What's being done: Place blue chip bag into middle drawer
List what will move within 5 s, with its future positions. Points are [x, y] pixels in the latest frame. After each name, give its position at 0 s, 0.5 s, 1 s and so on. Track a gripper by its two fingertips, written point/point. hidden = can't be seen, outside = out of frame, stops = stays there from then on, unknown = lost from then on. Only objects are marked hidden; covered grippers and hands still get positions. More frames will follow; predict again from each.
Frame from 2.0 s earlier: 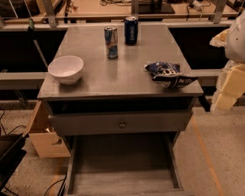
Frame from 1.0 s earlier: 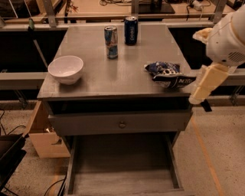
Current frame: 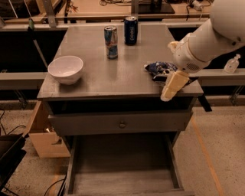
blue chip bag: [170, 75] [170, 75] [170, 75] [168, 76] [167, 76] [176, 73] [194, 68] [200, 85] [195, 99] [181, 115] [162, 137]
robot gripper with yellow fingers: [164, 99]/[169, 45] [160, 93]/[163, 58] [160, 84]/[161, 68] [158, 83]/[161, 69] [158, 82]/[161, 69] [167, 73]/[172, 62] [186, 64]/[190, 54] [198, 80]/[200, 70] [198, 95]/[198, 84] [187, 111]/[187, 101] [166, 135]/[168, 125]

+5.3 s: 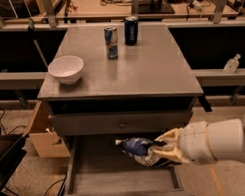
blue chip bag: [149, 152] [139, 168] [129, 184] [126, 180] [125, 173] [122, 169] [121, 168] [122, 170] [124, 176] [126, 180] [126, 180]
robot gripper with yellow fingers: [153, 151]/[155, 140] [142, 168]/[145, 157] [132, 184]/[136, 174] [128, 180]/[131, 171] [125, 172]/[129, 163] [123, 169]/[126, 160] [122, 167]/[125, 159] [121, 171]/[126, 157] [120, 182]/[130, 149] [119, 190]/[133, 145] [119, 189]/[133, 142]

